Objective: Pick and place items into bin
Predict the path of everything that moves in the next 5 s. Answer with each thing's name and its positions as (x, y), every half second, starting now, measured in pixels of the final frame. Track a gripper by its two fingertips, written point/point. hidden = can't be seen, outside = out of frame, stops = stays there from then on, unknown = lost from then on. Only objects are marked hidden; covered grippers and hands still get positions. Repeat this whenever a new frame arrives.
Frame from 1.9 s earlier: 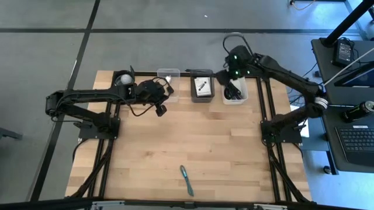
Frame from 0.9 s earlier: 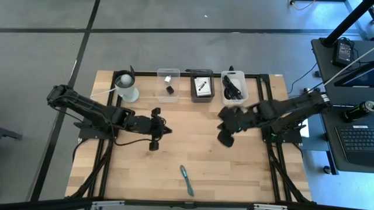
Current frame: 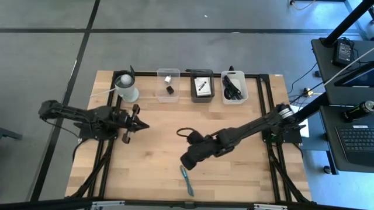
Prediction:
teal utility knife: (186, 180) (186, 180) (187, 181) (187, 181) (190, 177) (207, 156) (225, 123) (236, 96) (236, 88) stops
robot's right gripper: (189, 154)/(189, 154) (188, 161)/(188, 161) (184, 170)/(189, 167) (180, 179)/(188, 174) (187, 175)/(188, 174) (202, 154)/(202, 154) (221, 123)/(221, 123) (236, 82)/(237, 82) (234, 78)/(234, 78) (232, 80)/(235, 78) (230, 73)/(233, 71)

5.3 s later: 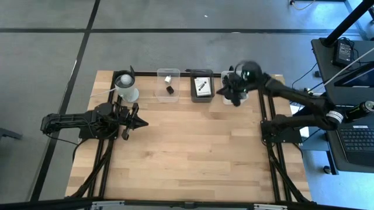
robot's right gripper: (217, 92)/(217, 91) (210, 107)/(210, 107) (210, 108)/(210, 108) (209, 113)/(209, 113) (218, 118)/(218, 118) (222, 120)/(222, 120) (228, 122)/(228, 122) (235, 118)/(235, 118) (234, 121)/(234, 121) stops

